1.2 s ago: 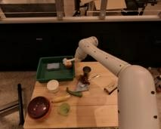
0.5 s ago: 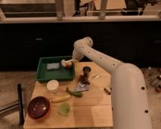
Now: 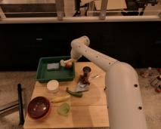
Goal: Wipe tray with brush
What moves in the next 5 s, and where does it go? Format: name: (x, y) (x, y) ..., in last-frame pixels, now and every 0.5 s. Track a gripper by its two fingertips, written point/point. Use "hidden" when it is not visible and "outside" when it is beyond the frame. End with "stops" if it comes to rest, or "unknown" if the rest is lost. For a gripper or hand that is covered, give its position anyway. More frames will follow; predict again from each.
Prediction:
white dish brush: (68, 61) (68, 63) (67, 66) (67, 68) (68, 67) (66, 66) (64, 66) (64, 67) (66, 67) (66, 65) (64, 65)
robot's right gripper: (72, 59)/(72, 59) (72, 60)/(72, 59) (70, 65)/(70, 64) (69, 67)/(68, 66) (71, 65)/(71, 64) (72, 63)/(71, 63) (66, 64)/(65, 64) (66, 65)/(66, 65) (68, 65)/(68, 64) (70, 64)/(70, 63) (67, 64)/(66, 63)

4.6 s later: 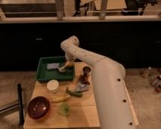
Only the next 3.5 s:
white dish brush: (66, 65) (63, 66) (62, 68) (65, 68) (66, 68) (66, 66) (64, 67) (65, 68)
robot's right gripper: (70, 63)/(69, 63) (65, 64)/(65, 64) (64, 66)/(63, 65) (67, 67)/(66, 66) (71, 65)/(70, 64) (70, 64)/(69, 63) (66, 66)/(65, 65) (66, 67)/(66, 66)

